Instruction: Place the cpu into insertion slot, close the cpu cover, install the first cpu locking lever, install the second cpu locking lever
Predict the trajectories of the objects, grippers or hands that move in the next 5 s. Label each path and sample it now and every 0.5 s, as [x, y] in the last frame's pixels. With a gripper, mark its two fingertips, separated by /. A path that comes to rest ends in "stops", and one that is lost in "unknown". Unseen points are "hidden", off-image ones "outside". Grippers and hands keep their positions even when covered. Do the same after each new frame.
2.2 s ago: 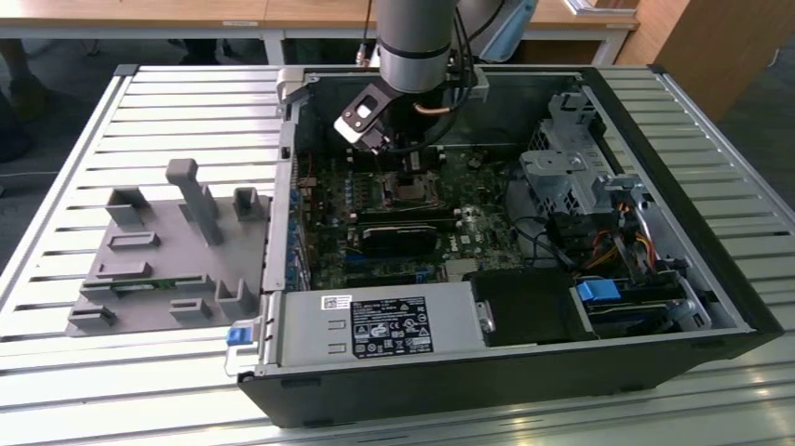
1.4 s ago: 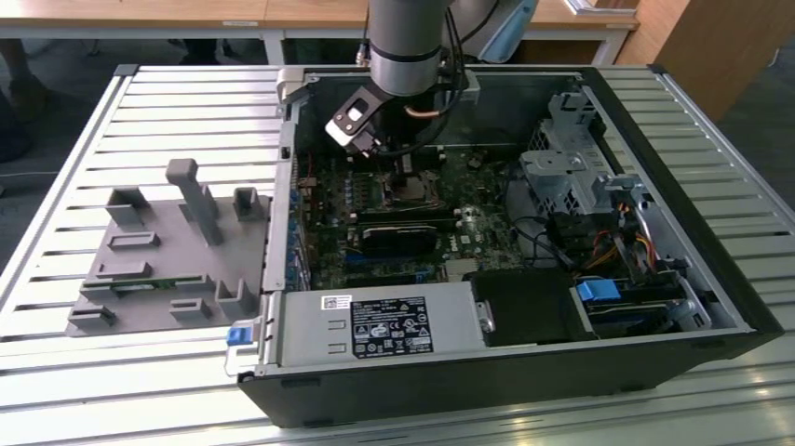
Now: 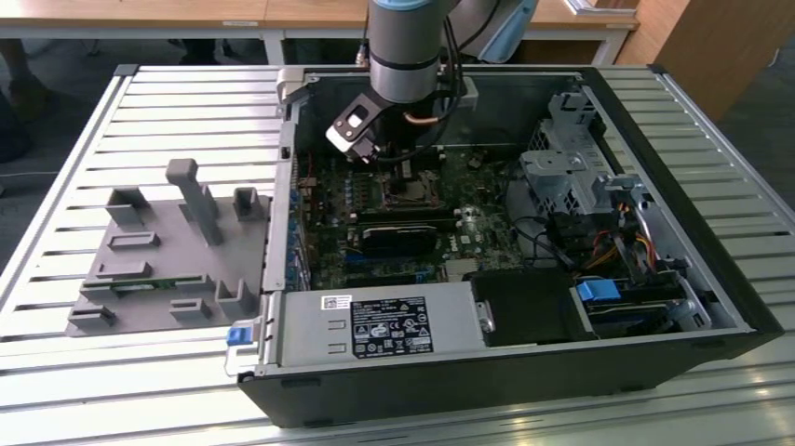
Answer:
gripper: [405, 210]/[405, 209] [406, 209]/[406, 208] [406, 204]/[406, 204] [406, 196]/[406, 196] [407, 193]/[407, 193] [410, 195]/[410, 195] [419, 194]/[419, 194] [424, 194]/[424, 193] stops

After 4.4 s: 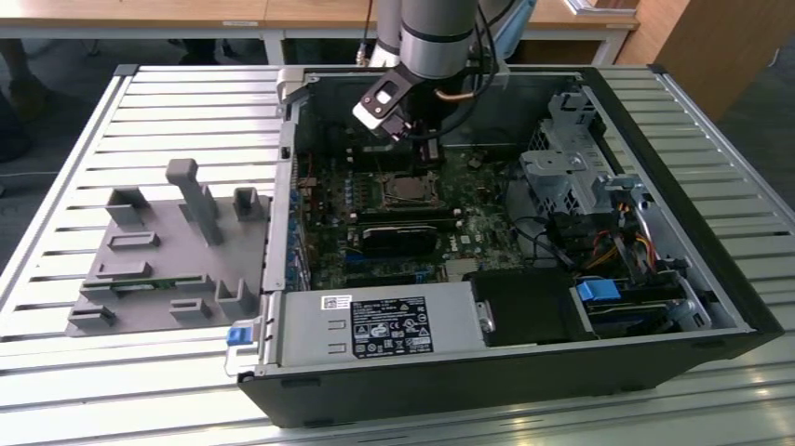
gripper: [426, 193]/[426, 192] [426, 189]/[426, 189] [427, 182]/[427, 182] [428, 174]/[427, 174] stops

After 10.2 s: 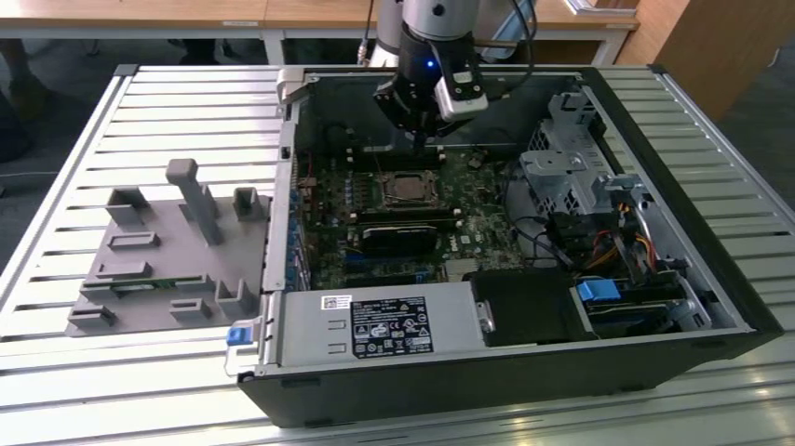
gripper: [424, 172]/[424, 172] [425, 172]/[424, 172] [427, 171]/[427, 171] [427, 172]/[427, 172] [426, 172]/[426, 172] [422, 173]/[422, 173] [411, 175]/[410, 175] [402, 177]/[401, 177] [395, 179]/[395, 179] [391, 179]/[390, 179] [383, 179]/[382, 179]

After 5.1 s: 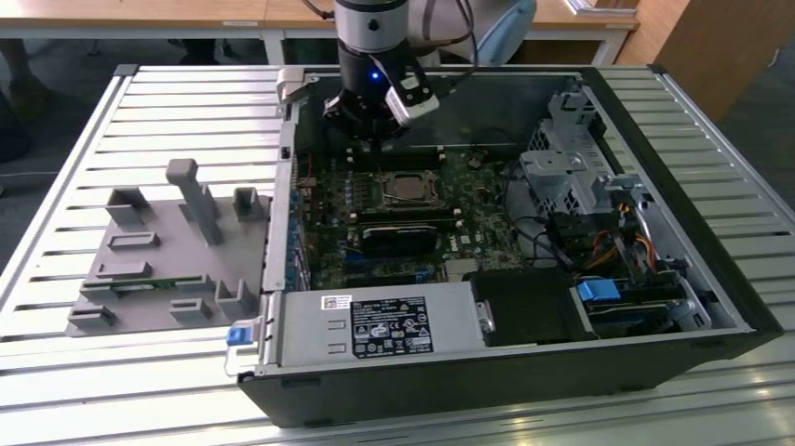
thin metal CPU locking lever: [378, 162] [378, 162] [378, 162] [378, 162] [378, 162] [378, 161] [381, 159] [384, 157] [393, 159] stops

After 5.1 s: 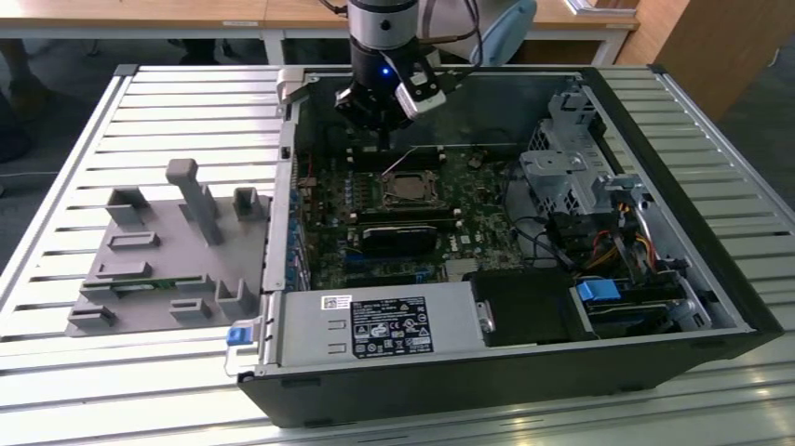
gripper: [387, 165]/[387, 165] [392, 166]/[392, 166] [395, 167]/[395, 167] [398, 168]/[398, 168] [401, 169]/[400, 169] [403, 169]/[403, 169] [409, 170]/[409, 170] [413, 171]/[412, 171] [418, 172]/[417, 172] [420, 175]/[420, 175] [421, 178]/[421, 178]

